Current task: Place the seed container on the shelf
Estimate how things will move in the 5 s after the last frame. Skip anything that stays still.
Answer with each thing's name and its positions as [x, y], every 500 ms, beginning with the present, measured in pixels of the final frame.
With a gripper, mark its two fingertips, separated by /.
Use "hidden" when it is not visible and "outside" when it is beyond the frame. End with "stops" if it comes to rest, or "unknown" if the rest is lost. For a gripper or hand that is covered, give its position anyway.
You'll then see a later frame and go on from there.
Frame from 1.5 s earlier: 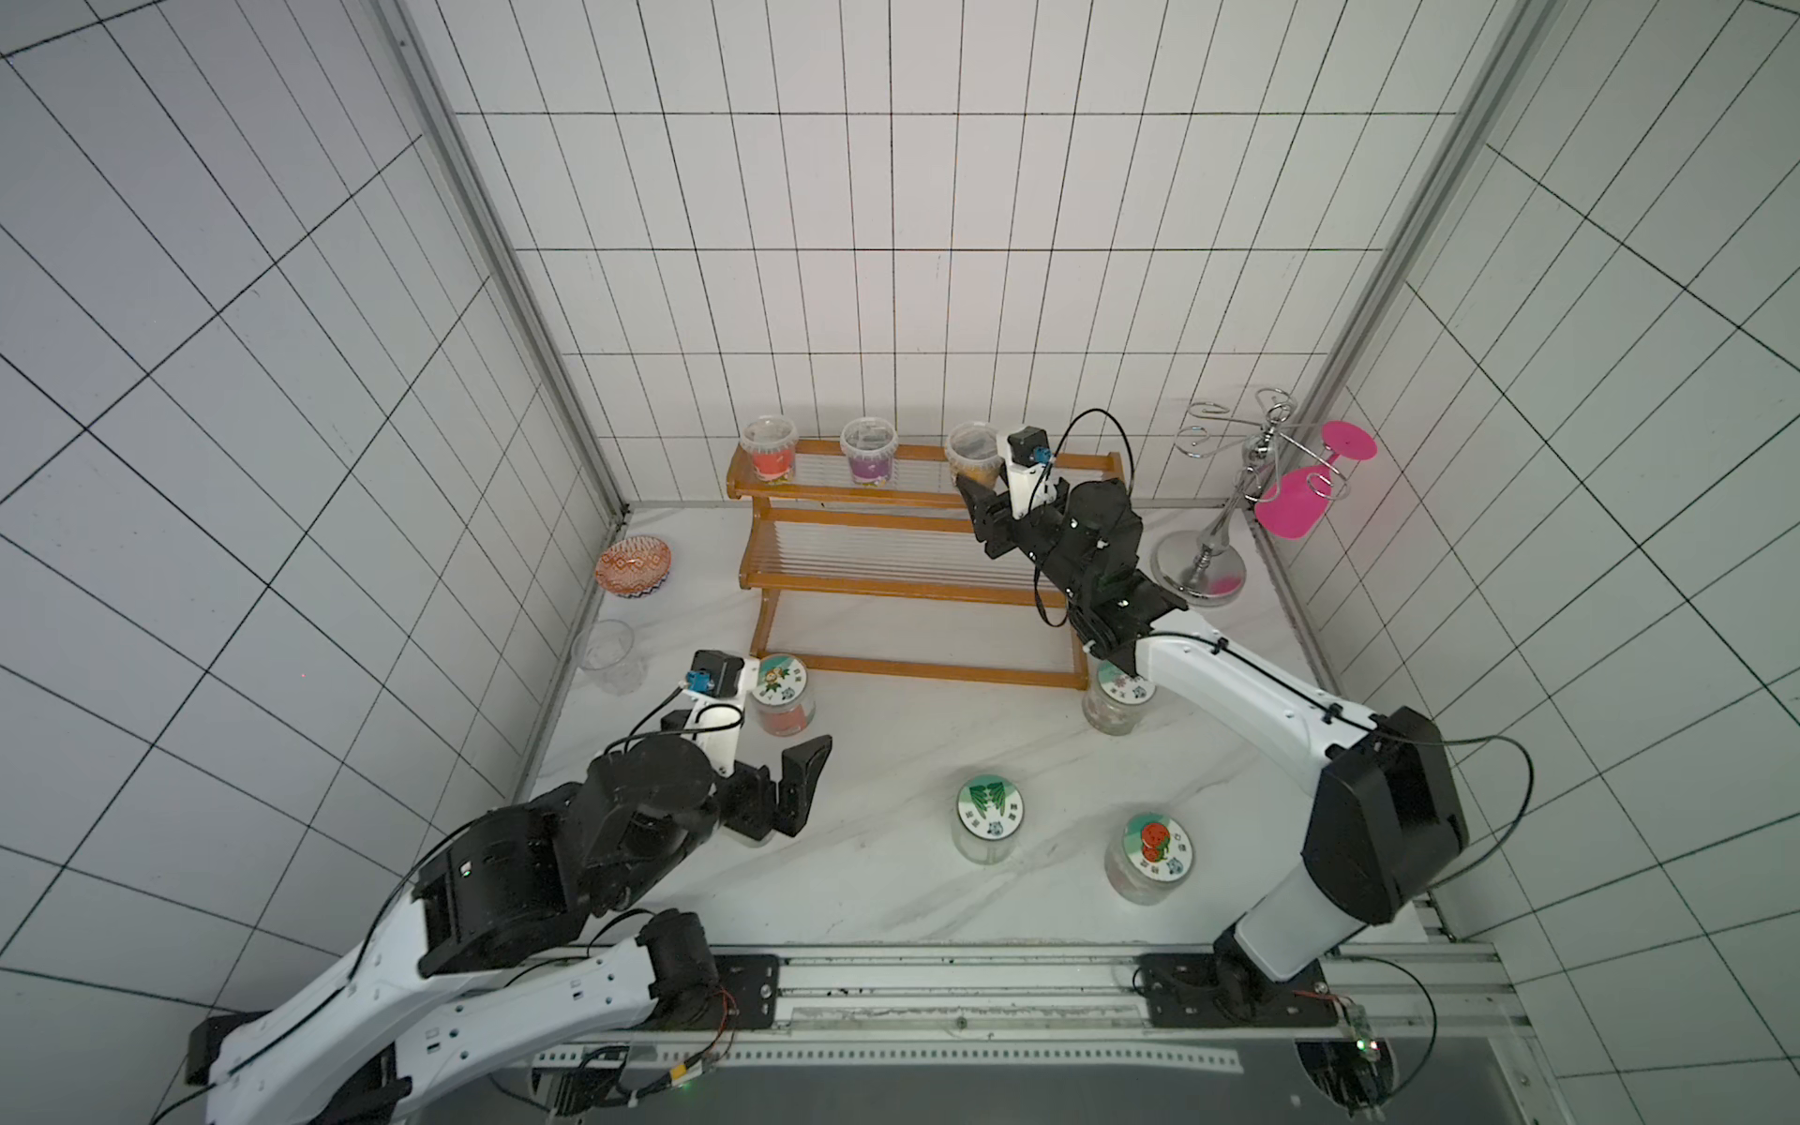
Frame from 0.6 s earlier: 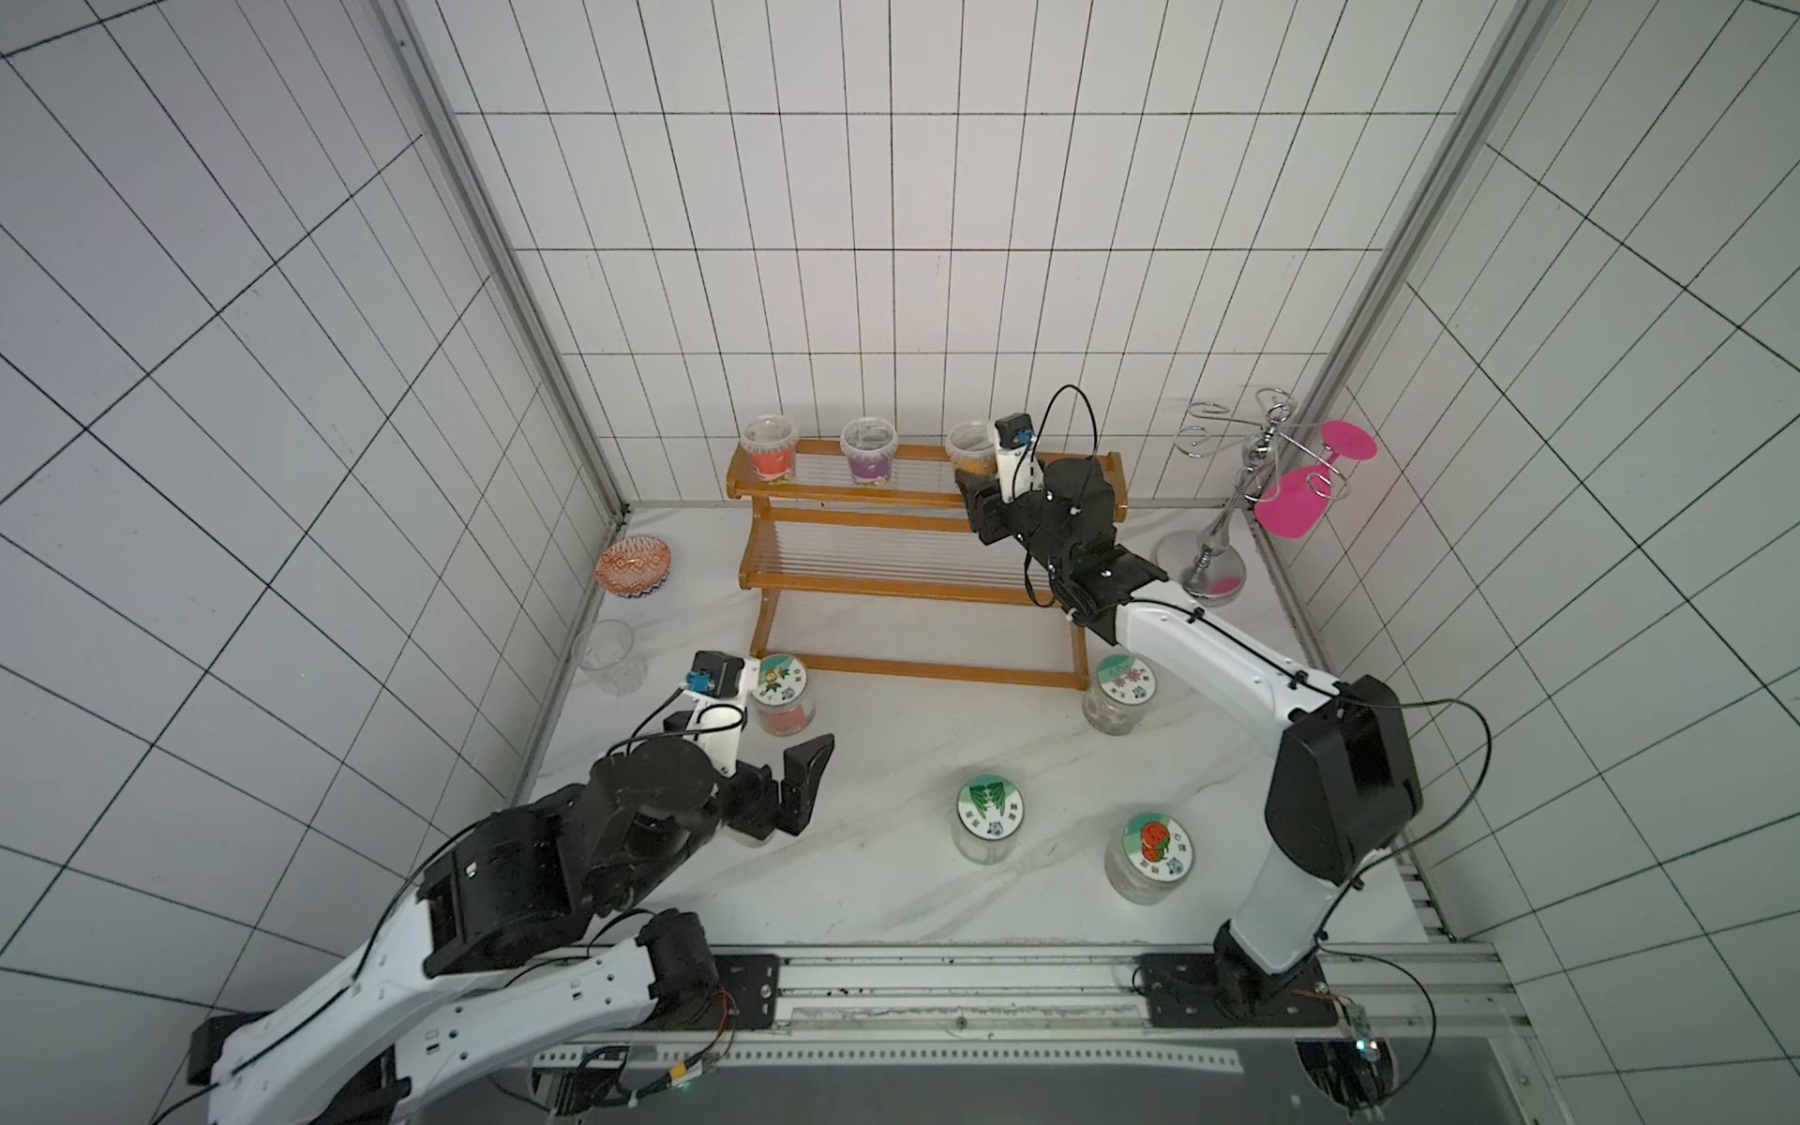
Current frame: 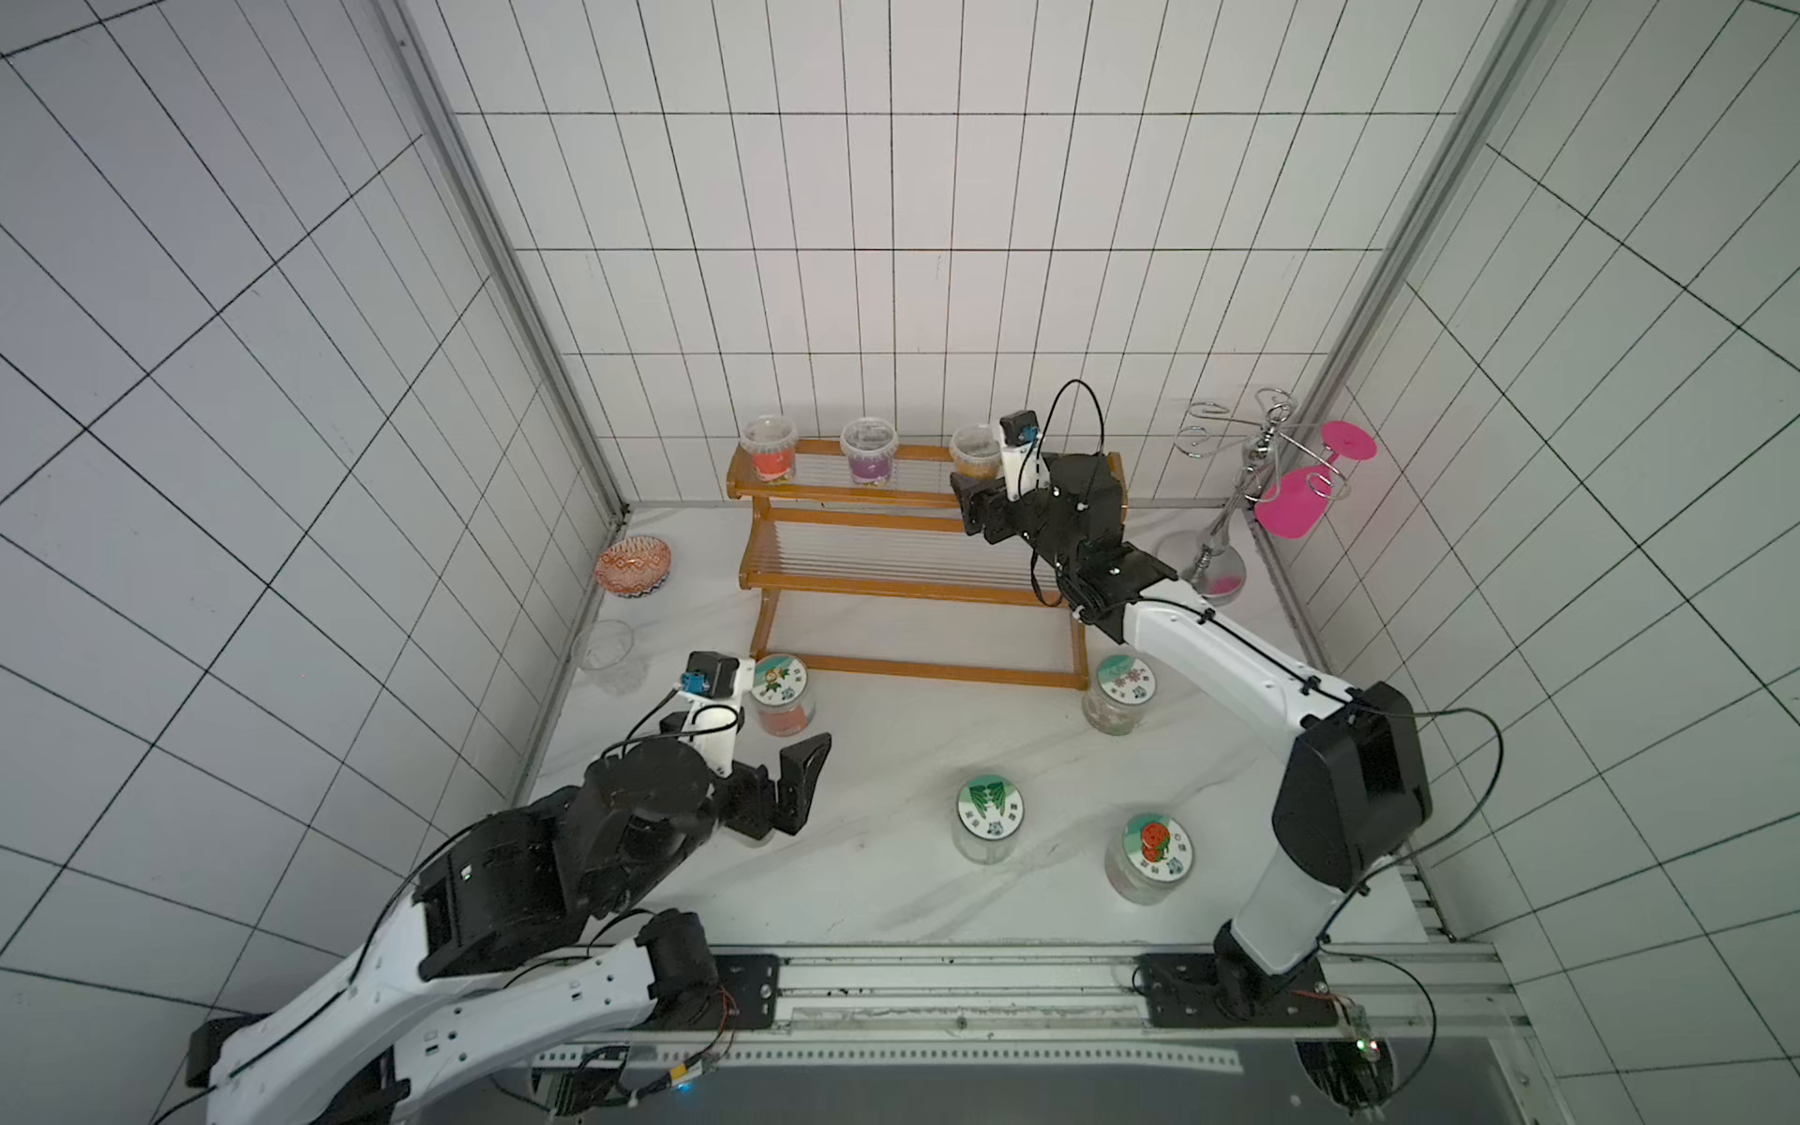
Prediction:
small clear cup of red seeds: hidden hidden hidden [757, 821] [757, 821] [758, 821] [763, 818] [789, 794] hidden hidden hidden
robot's left gripper: [748, 715]/[829, 742] [753, 718]/[834, 741] [740, 742]/[824, 740] [712, 816]/[788, 779] [705, 838]/[774, 791] [718, 828]/[780, 787] [731, 818]/[778, 789] [755, 801]/[803, 777] [812, 722]/[868, 723] [883, 710]/[936, 745] [918, 709]/[967, 750]
robot's right gripper: [956, 474]/[1012, 453] [990, 498]/[1052, 473] [1011, 597]/[1072, 572] [1005, 654]/[1059, 626] [1004, 663]/[1058, 633] [1002, 670]/[1055, 639] [1001, 675]/[1053, 643] [1000, 677]/[1050, 643] [987, 705]/[1018, 653] [966, 765]/[977, 684] [953, 797]/[955, 703]

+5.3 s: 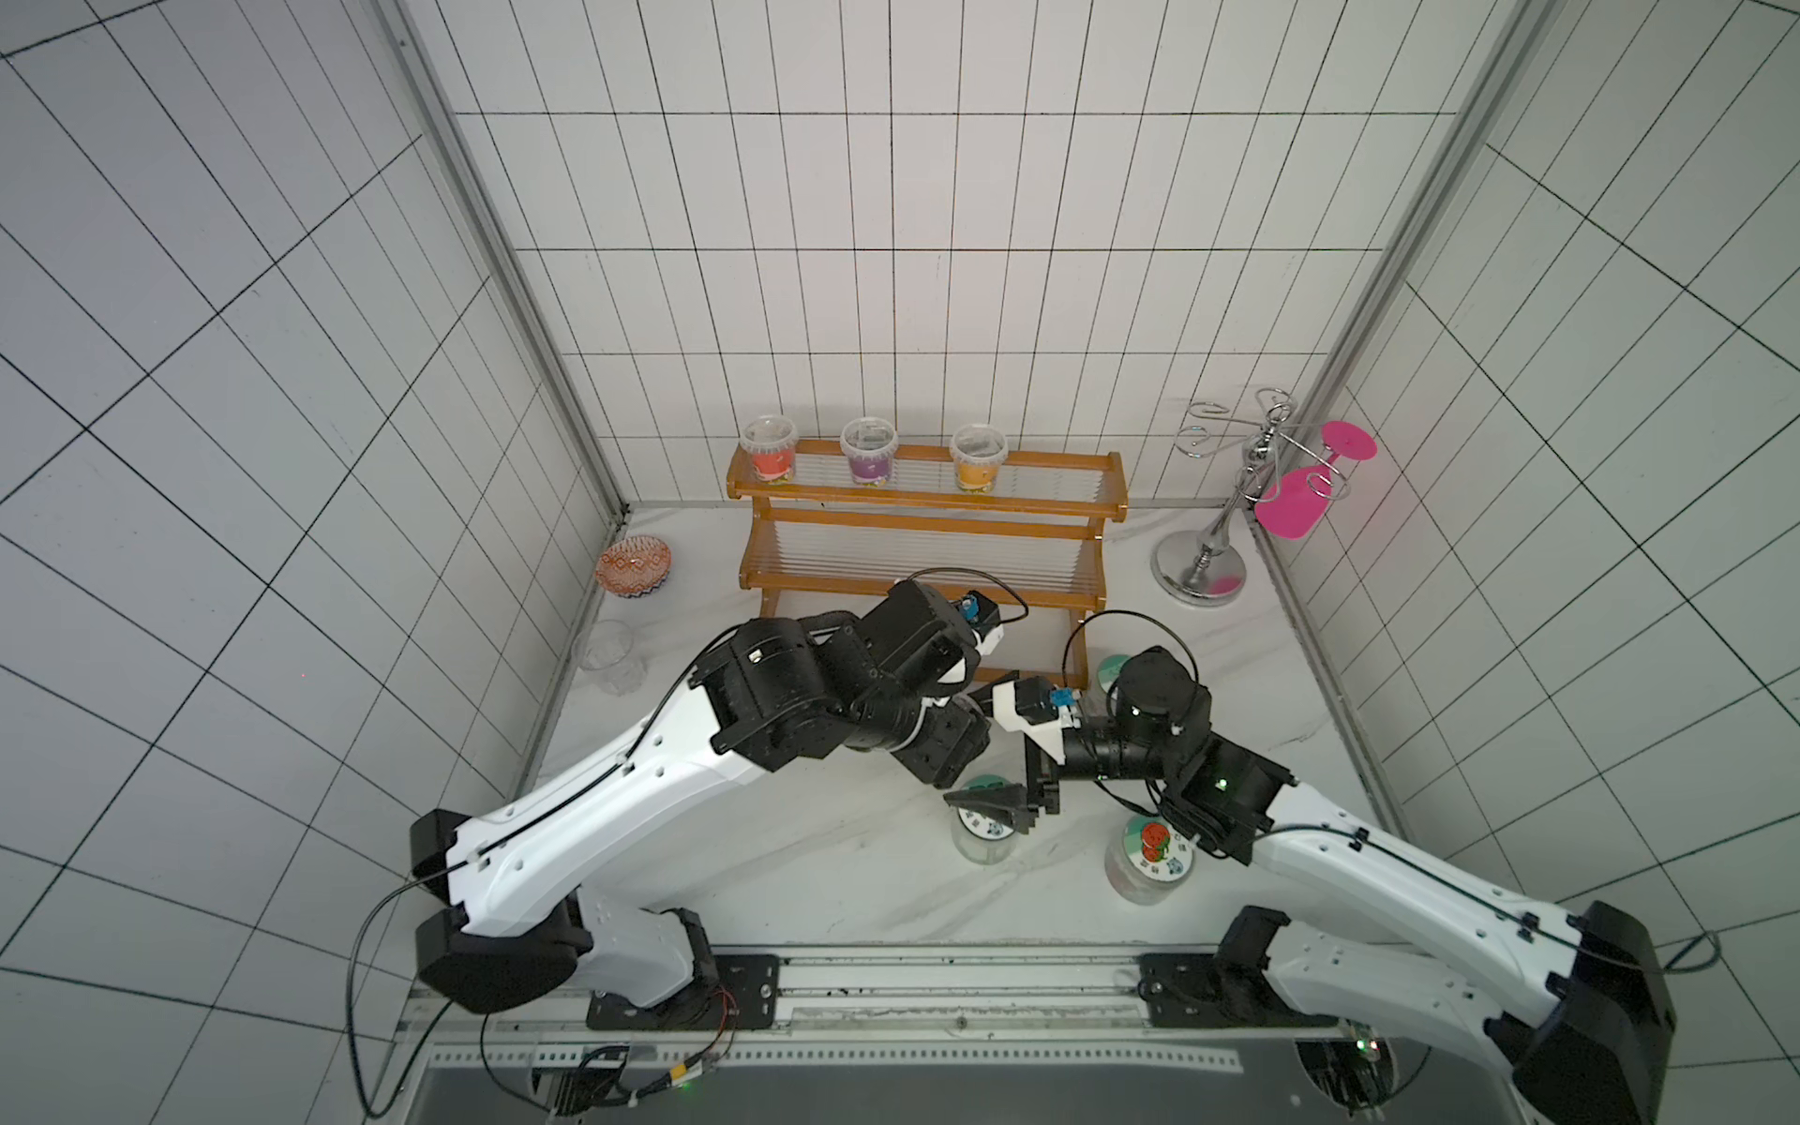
small clear cup of red seeds: hidden hidden hidden hidden [1010, 632] [1025, 571] [1040, 510] [1052, 461] stops
robot's left gripper: [932, 707]/[981, 747] [937, 711]/[985, 751] [929, 693]/[991, 741] [848, 668]/[921, 713] [801, 715]/[873, 744] [771, 718]/[844, 740] [760, 721]/[833, 741] [750, 727]/[823, 745] stops
robot's right gripper: [945, 799]/[946, 709] [944, 776]/[947, 718] [944, 775]/[946, 723] [953, 750]/[963, 701] [999, 641]/[1029, 608] [1044, 516]/[1083, 499] [1042, 478]/[1083, 465] [1033, 473]/[1072, 461] [1027, 471]/[1079, 456] [1036, 468]/[1099, 450] [1056, 460]/[1115, 446]

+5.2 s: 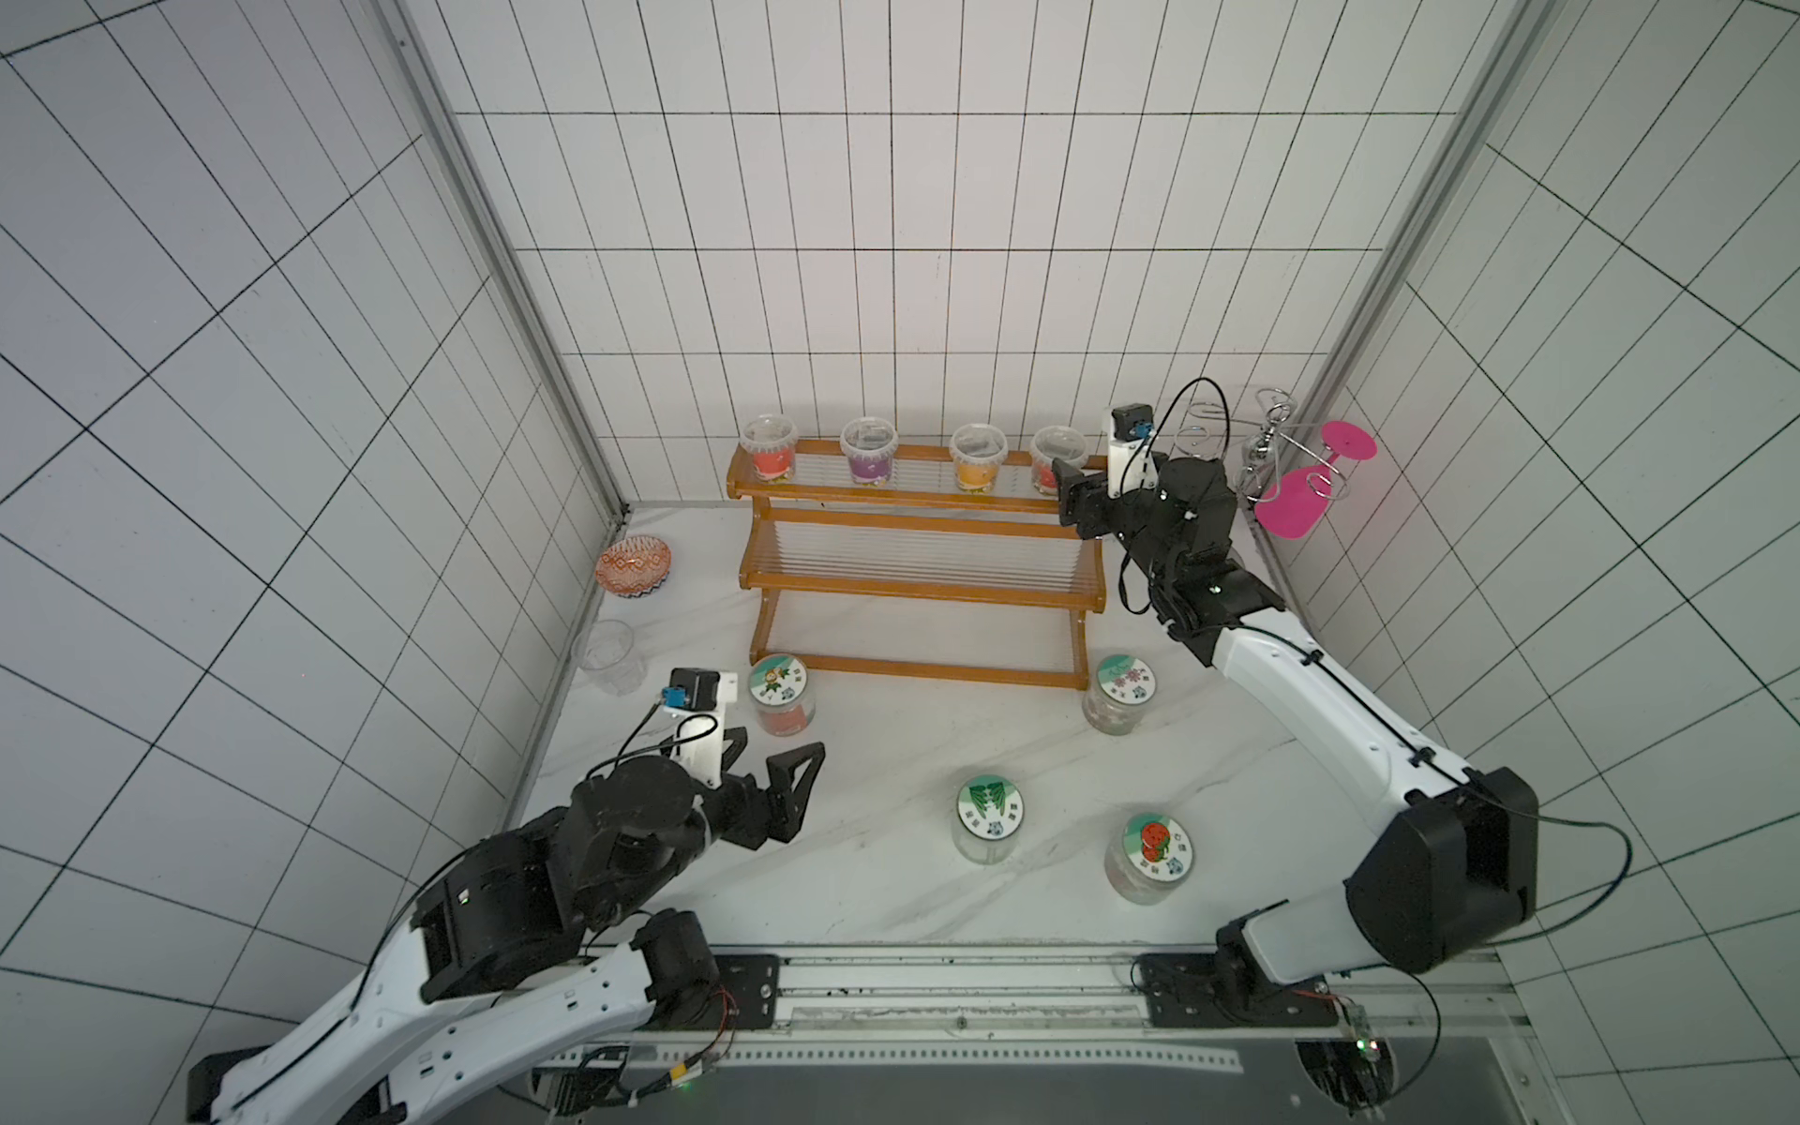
robot's left gripper: [750, 734]/[823, 750] [754, 729]/[833, 741] [738, 719]/[817, 709] [733, 727]/[805, 703] [746, 723]/[815, 698] [752, 728]/[820, 703] [751, 724]/[819, 701] [751, 725]/[819, 702] [753, 728]/[821, 706] [754, 728]/[823, 706] [782, 717]/[846, 705]
robot's right gripper: [1058, 462]/[1117, 447] [1075, 471]/[1146, 452] [1083, 563]/[1155, 538] [1053, 663]/[1105, 645] [1009, 782]/[1070, 752] [979, 828]/[1044, 788] [956, 827]/[1022, 790] [940, 832]/[1006, 796] [945, 854]/[1011, 814] [956, 865]/[1022, 826] [972, 846]/[1030, 808]

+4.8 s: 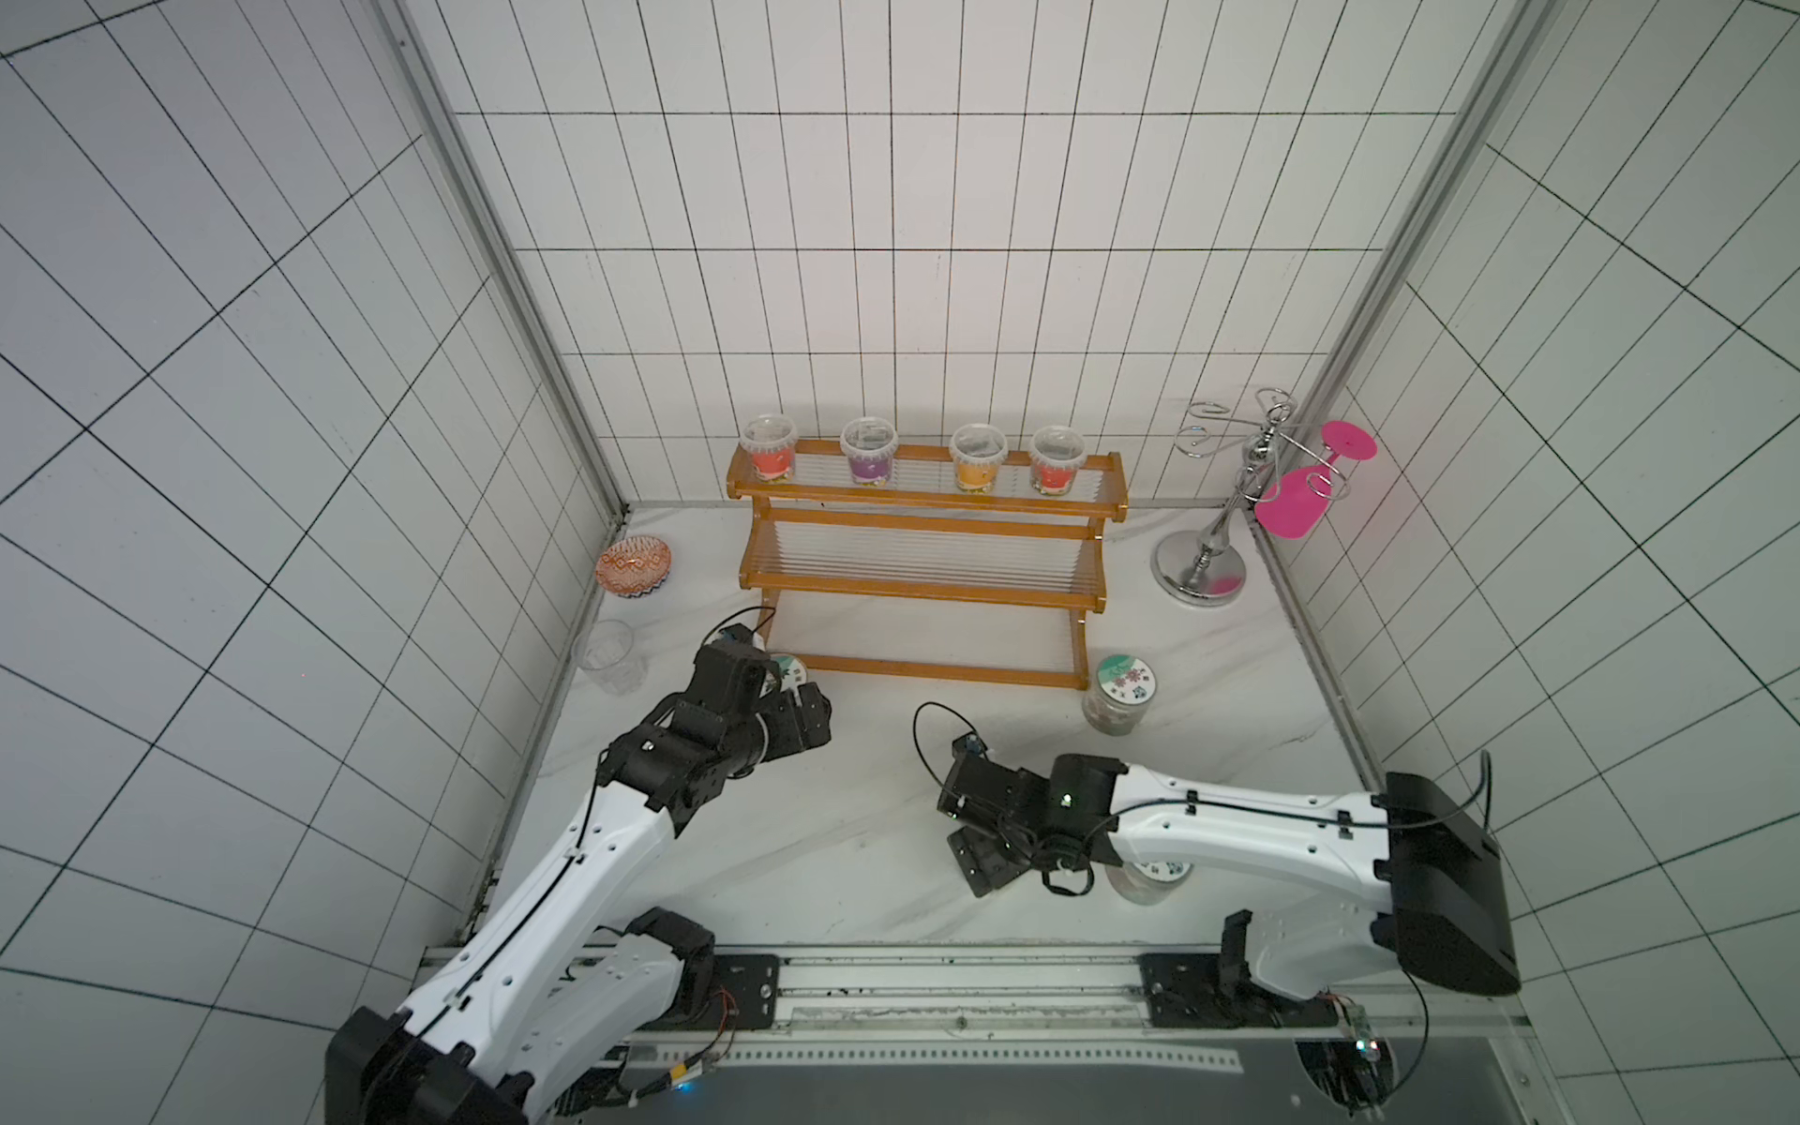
seed jar with green leaf lid: [990, 849] [1020, 806] [1046, 771] [1046, 771] [1046, 771] [938, 685] [844, 608] [824, 569] [814, 548] stops
robot's left gripper: [761, 728]/[829, 709] [862, 714]/[917, 749] [989, 760]/[1027, 850] [1027, 737]/[1069, 825] [1040, 749]/[1064, 799] [947, 686]/[984, 718] [823, 615]/[867, 620] [799, 580]/[841, 579] [804, 558]/[845, 556] [790, 546]/[832, 542] [781, 544]/[839, 538]
robot's right gripper: [966, 861]/[1023, 825] [1005, 791]/[1067, 753] [1036, 787]/[1094, 742] [1031, 798]/[1086, 751] [1027, 790]/[1087, 737] [1088, 710]/[1164, 668] [1071, 726]/[1147, 696] [1031, 742]/[1103, 714] stops

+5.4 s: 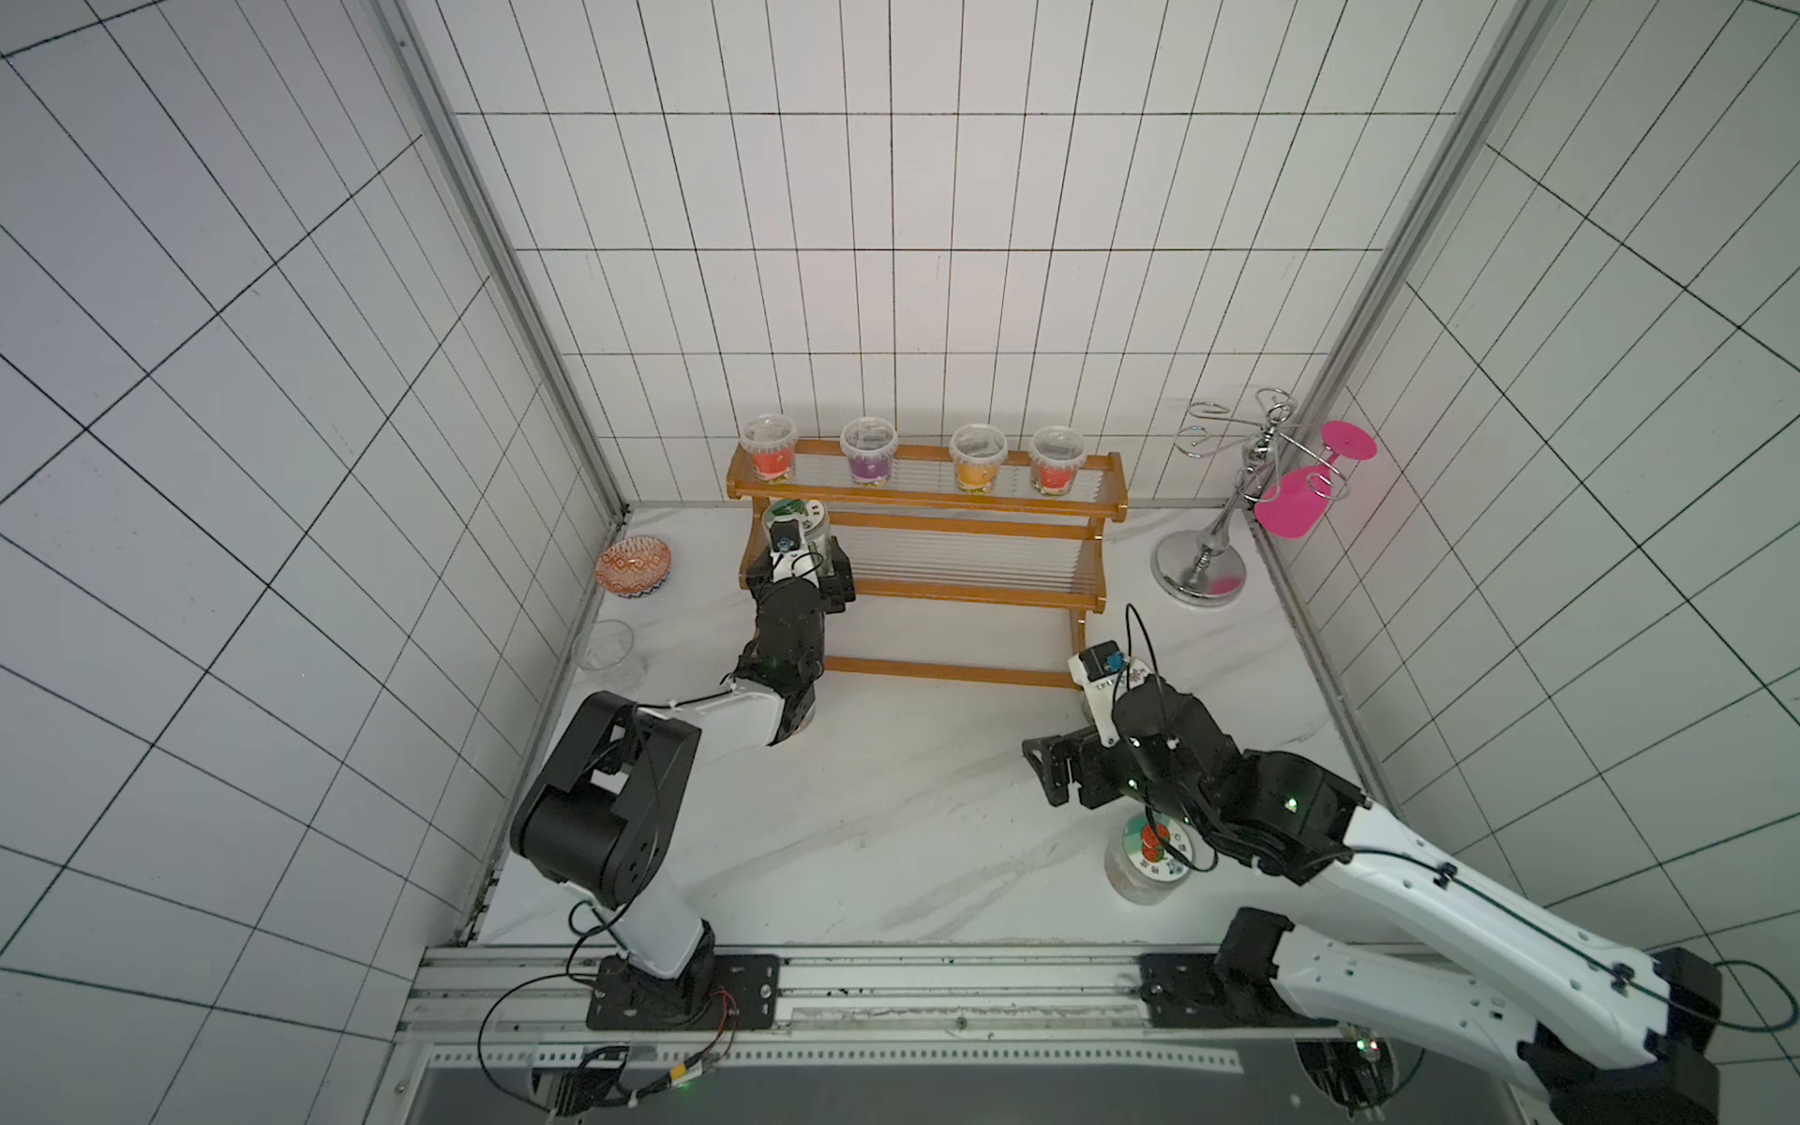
seed jar with red tomato lid: [1147, 855] [1147, 855] [1147, 855] [1147, 855] [1147, 855] [1147, 855] [1147, 855] [1144, 855] [1138, 853] [1124, 840] [1103, 790]
robot's left gripper: [772, 549]/[832, 542] [771, 551]/[833, 544] [773, 548]/[842, 541] [779, 557]/[826, 551] [777, 551]/[828, 544] [766, 577]/[837, 574] [860, 660]/[929, 688] [889, 688]/[956, 729] [882, 689]/[949, 730] [881, 693]/[947, 738] [963, 734]/[1010, 812]
robot's right gripper: [1026, 747]/[1095, 721] [1025, 750]/[1094, 725] [1026, 749]/[1094, 725] [1026, 750]/[1095, 725] [1051, 758]/[1122, 740] [1108, 808]/[1191, 804] [1122, 849]/[1206, 855] [1109, 847]/[1192, 854] [1102, 844]/[1177, 849] [1096, 843]/[1166, 845] [1081, 774]/[1152, 765]

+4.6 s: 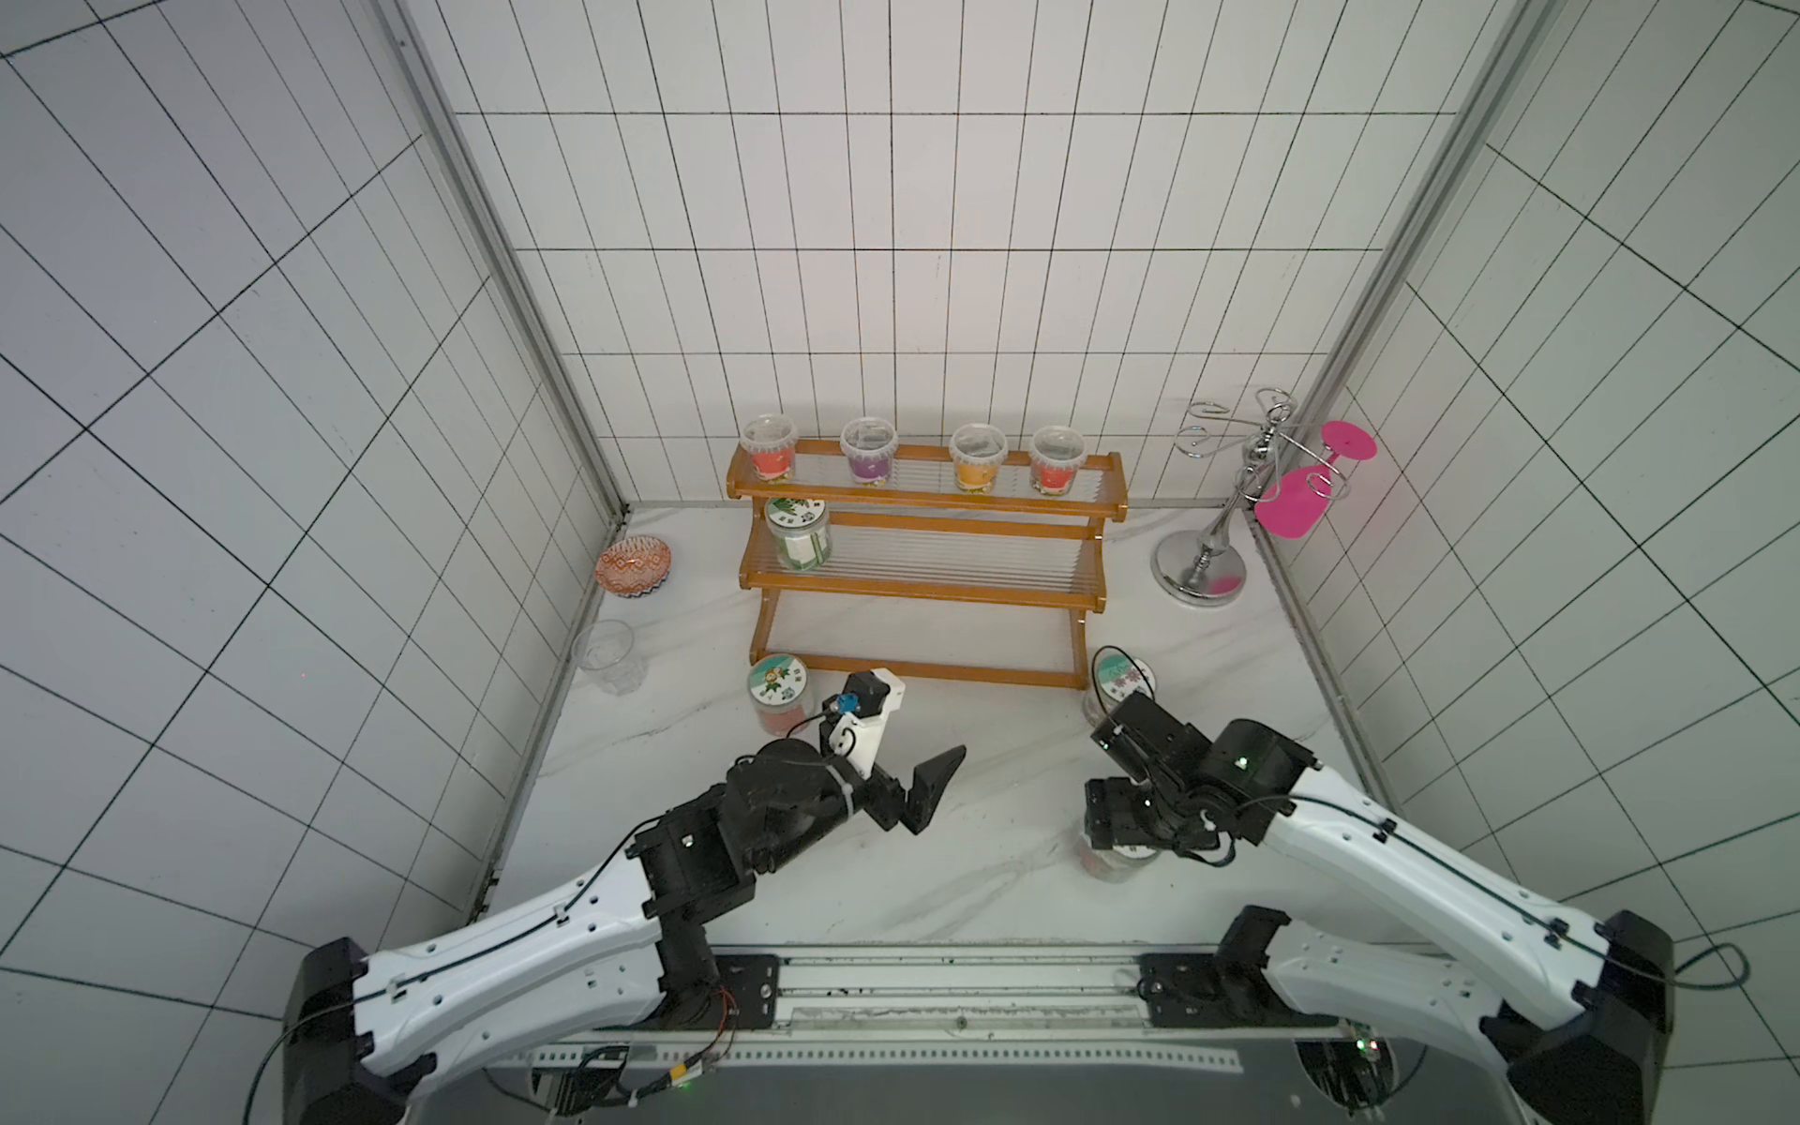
seed jar with red tomato lid: [1119, 835] [1097, 773] [1063, 779] [1060, 779] [1052, 779] [1048, 775] [1042, 758] [1009, 691] [933, 611] [903, 575] [880, 543]
robot's left gripper: [898, 700]/[962, 752] [981, 741]/[1023, 823] [1026, 755]/[1058, 842] [1038, 745]/[1073, 828] [1032, 729]/[1077, 807] [1035, 717]/[1084, 792] [1035, 719]/[1078, 781] [982, 673]/[1035, 714] [904, 602]/[958, 620] [869, 562]/[921, 570] [857, 544]/[908, 549]
robot's right gripper: [1091, 826]/[1161, 826] [1075, 767]/[1146, 753] [1038, 782]/[1105, 753] [1039, 783]/[1106, 754] [1041, 770]/[1112, 746] [1031, 753]/[1104, 744] [1027, 742]/[1103, 734] [1094, 691]/[1180, 693] [1111, 703]/[1199, 709] stops

